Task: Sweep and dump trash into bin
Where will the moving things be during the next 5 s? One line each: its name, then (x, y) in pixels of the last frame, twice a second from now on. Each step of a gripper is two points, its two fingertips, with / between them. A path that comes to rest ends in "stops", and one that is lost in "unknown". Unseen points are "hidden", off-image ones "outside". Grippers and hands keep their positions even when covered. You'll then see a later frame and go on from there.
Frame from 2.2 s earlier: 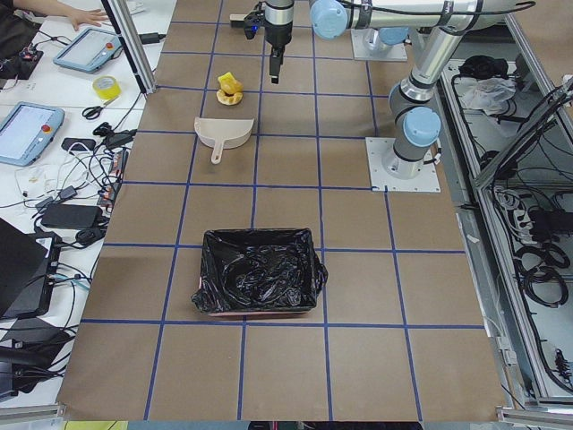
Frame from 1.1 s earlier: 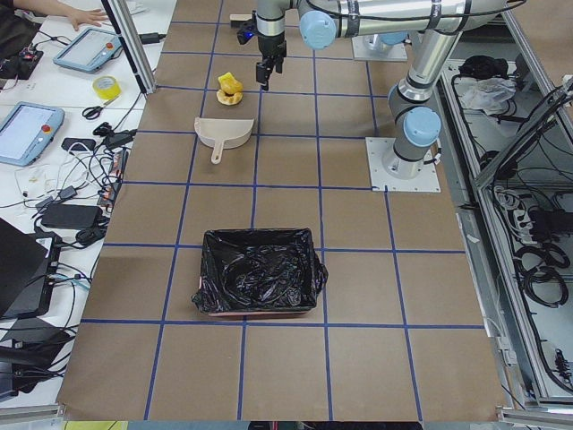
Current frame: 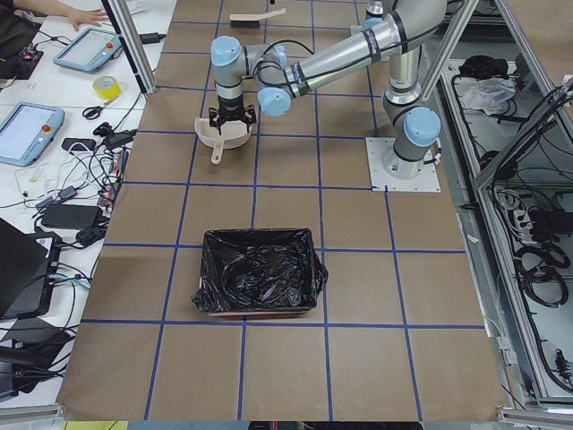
hand brush with black bristles: (252, 19) (252, 19) (252, 19) (252, 19) (251, 19) (248, 18) (246, 17) (242, 26) (237, 40) (235, 52) (235, 63)
robot's left gripper: (221, 134)/(246, 132) (211, 137)/(235, 138) (200, 142)/(224, 142) (202, 152)/(225, 151) (207, 158)/(229, 156) (209, 157)/(228, 155) (212, 158)/(228, 156) (213, 157)/(226, 156) (215, 155)/(224, 154) stops
robot's right gripper: (272, 8)/outside (277, 17)/(275, 7) (278, 21)/(276, 12) (278, 22)/(277, 14) (278, 22)/(277, 18) (278, 20)/(277, 18) (274, 19)/(274, 16) (270, 26)/(270, 23) (263, 43)/(264, 39) (265, 57)/(265, 52) (268, 70)/(269, 66)

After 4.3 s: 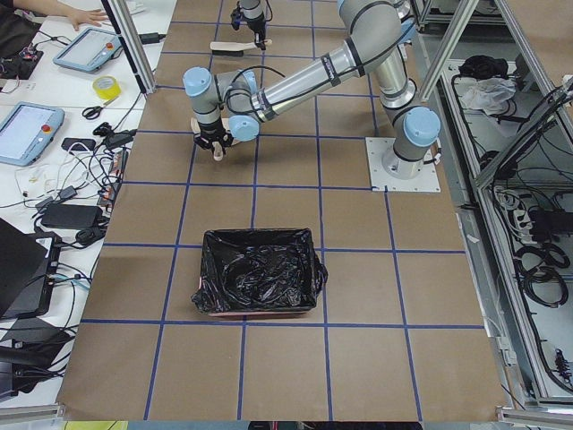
hand brush with black bristles: (235, 47) (235, 58) (235, 69) (235, 80) (236, 86) (236, 91) (236, 96) stops
pale croissant: hidden hidden hidden (228, 109) (228, 113) (228, 118) (227, 121) hidden hidden hidden hidden
robot's right gripper: (263, 52)/(264, 47) (267, 64)/(268, 60) (268, 76)/(269, 72) (266, 88)/(267, 84) (269, 96)/(271, 91) (269, 100)/(270, 95) (268, 105)/(270, 101) (269, 109)/(270, 105) (271, 119)/(273, 116) (267, 119)/(270, 116) (263, 117)/(268, 116)

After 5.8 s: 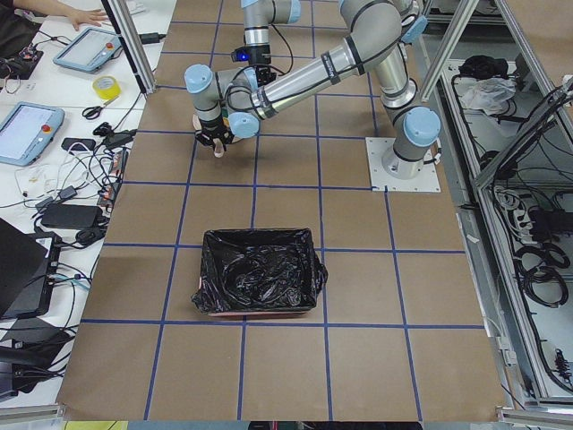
beige dustpan: (222, 128) (223, 128) (223, 128) (223, 128) (223, 128) (223, 128) (223, 131) (223, 134) (223, 137) (233, 150) (247, 168)
hand brush with black bristles: (235, 92) (234, 95) (232, 98) (231, 101) (229, 104) (227, 93) (229, 74) (233, 53) (236, 33) (240, 22) (243, 16)
orange-brown bread roll: hidden hidden hidden hidden hidden hidden hidden hidden (224, 133) (234, 144) (247, 161)
pale croissant: hidden hidden hidden hidden hidden hidden hidden hidden (233, 136) (243, 149) (258, 167)
robot's left gripper: (216, 151)/(225, 150) (217, 151)/(226, 150) (217, 151)/(226, 150) (217, 151)/(226, 150) (217, 151)/(226, 150) (217, 151)/(226, 150) (216, 149)/(225, 148) (215, 152)/(224, 151) (217, 161)/(226, 160) (223, 176)/(234, 176) (238, 205)/(249, 205)
robot's right gripper: (262, 107)/(266, 106) (261, 110)/(265, 109) (258, 117)/(262, 115) (252, 119)/(257, 118) (249, 115)/(254, 115) (244, 104)/(249, 103) (245, 85)/(250, 83) (250, 50)/(253, 47) (262, 34)/(265, 30) (271, 22)/(272, 18) (271, 15)/(271, 11)

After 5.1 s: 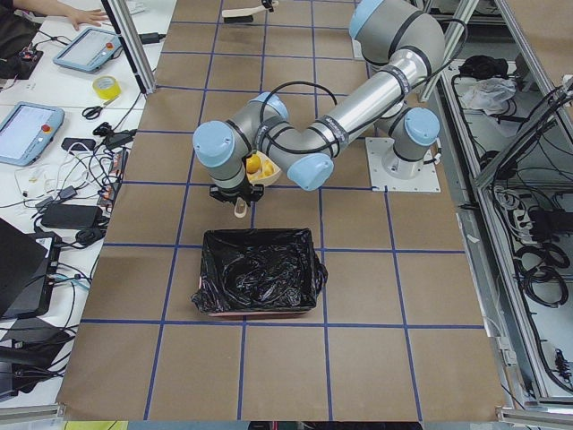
beige dustpan: (250, 171) (265, 208) (270, 231) (272, 256) (273, 278) (271, 282) (270, 286) (269, 286) (269, 285) (265, 262) (261, 239)
orange-brown bread roll: (250, 164) (267, 200) hidden hidden (268, 271) (266, 272) (264, 273) (273, 262) (283, 251) stops
pale croissant: (261, 171) (279, 212) (281, 237) (281, 262) (280, 284) (275, 287) (269, 290) (273, 277) (278, 263) stops
robot's left gripper: (240, 212)/(252, 212) (249, 242)/(261, 244) (248, 271)/(261, 274) (249, 295)/(262, 299) (240, 313)/(252, 319) (230, 314)/(242, 320) (223, 311)/(234, 318) (217, 303)/(228, 311) (218, 299)/(228, 307) (213, 293)/(223, 301) (212, 280)/(222, 288)
robot's right gripper: (270, 15)/(270, 11) (269, 15)/(269, 11) (269, 20)/(269, 17) (270, 22)/(270, 18) (270, 22)/(270, 19) (269, 23)/(270, 16) (265, 15)/(266, 4) outside outside outside outside

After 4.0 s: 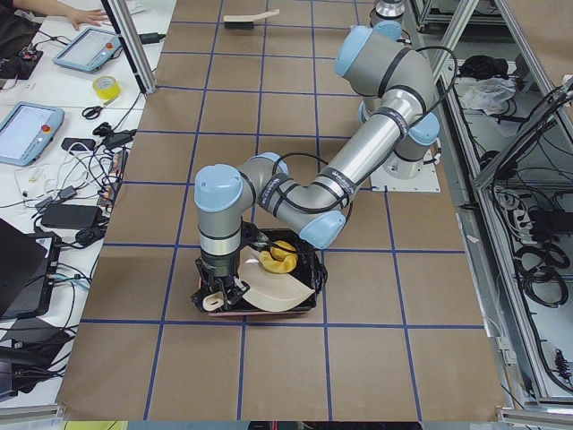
beige dustpan: (269, 285) (265, 262) (261, 239) (254, 213) (238, 175) (221, 136) (219, 129) (221, 132) (221, 134) stops
robot's left gripper: (218, 299)/(228, 307) (213, 293)/(223, 301) (212, 280)/(222, 288) (206, 231)/(218, 237) (192, 175)/(203, 178) (196, 149)/(206, 149) (205, 150)/(214, 149) (208, 155)/(216, 154) (211, 156)/(220, 156) (206, 154)/(221, 153) (210, 125)/(225, 123)

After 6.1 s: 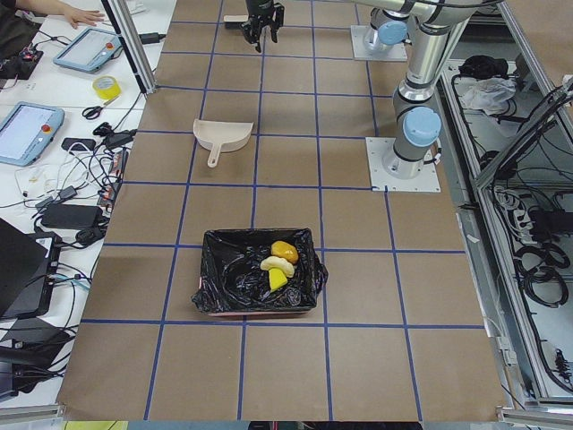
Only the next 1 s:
robot's left gripper: (258, 53)/(273, 44) (264, 49)/(275, 38) (267, 48)/(277, 33)

